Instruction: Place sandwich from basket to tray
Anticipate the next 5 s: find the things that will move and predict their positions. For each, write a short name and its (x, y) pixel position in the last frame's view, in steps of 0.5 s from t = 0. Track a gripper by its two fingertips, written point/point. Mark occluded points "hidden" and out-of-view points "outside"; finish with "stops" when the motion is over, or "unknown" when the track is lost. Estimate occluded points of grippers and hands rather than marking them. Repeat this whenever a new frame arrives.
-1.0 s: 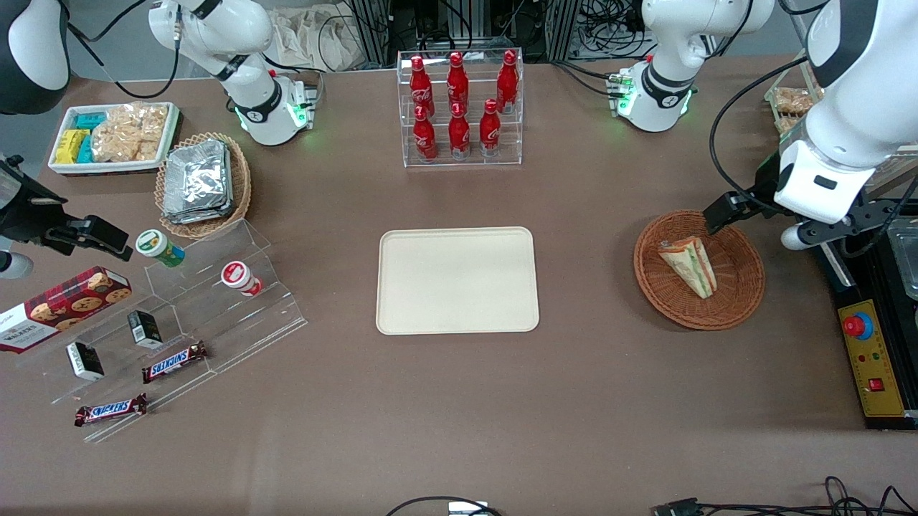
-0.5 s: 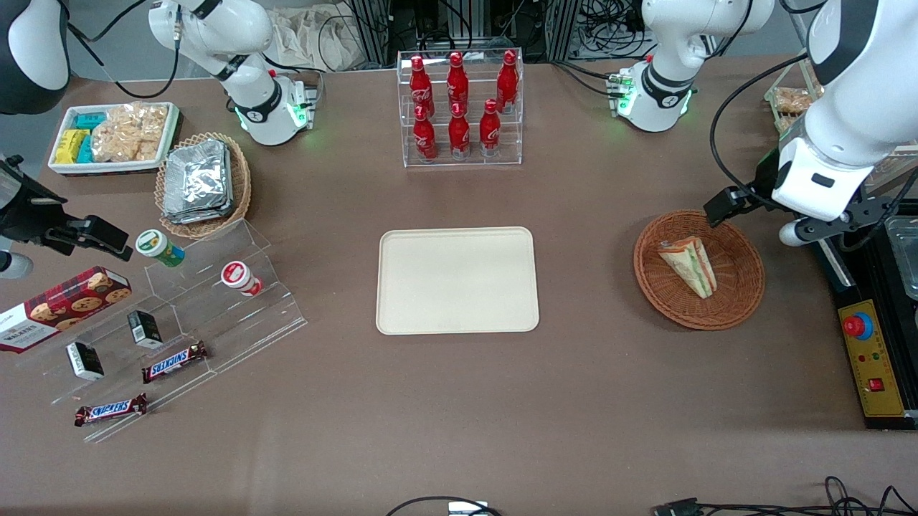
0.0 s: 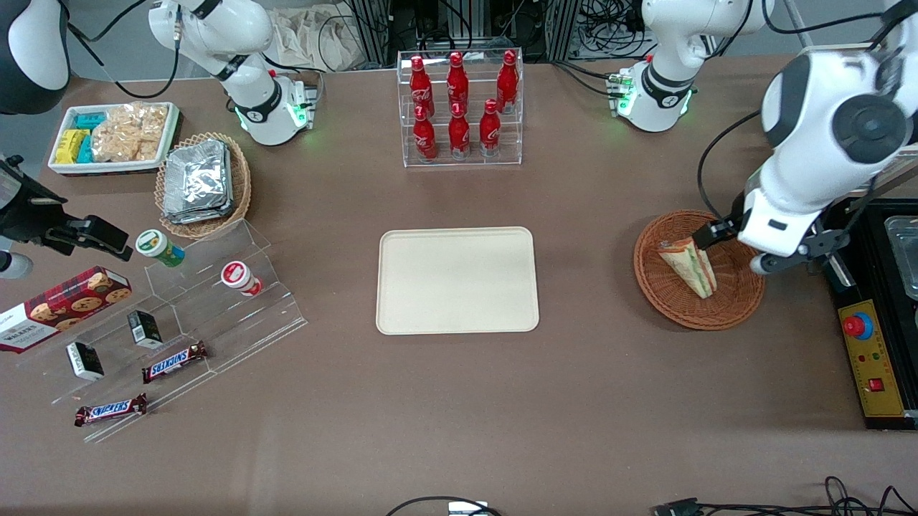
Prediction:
triangular sandwich: (690, 265) (690, 265) (690, 265) (690, 265) (694, 267) (723, 252) (736, 223) (657, 216) (554, 239) (523, 266) (517, 275)
gripper: (704, 244)/(751, 227) (686, 259)/(723, 241) (674, 259)/(707, 243) (681, 264)/(712, 249) (690, 264)/(702, 259) (726, 249)/(733, 246) (754, 209)/(763, 207) (641, 195)/(651, 194) (536, 217)/(544, 217) (508, 256)/(515, 257) (510, 267)/(516, 267)

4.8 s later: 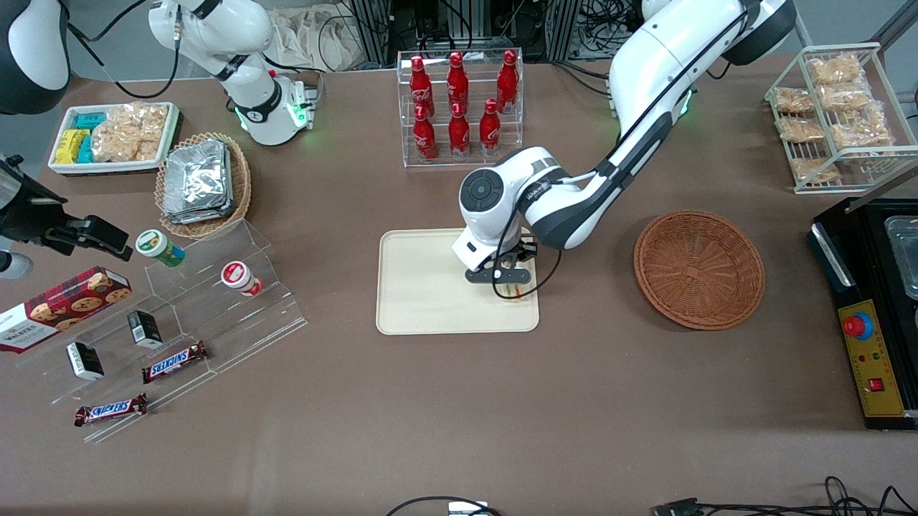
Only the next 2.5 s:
gripper: (508, 263)/(514, 263) (510, 269)/(517, 269) (498, 265)/(532, 261) (567, 243)/(616, 233) (702, 233)/(755, 217) (774, 221)/(827, 210)

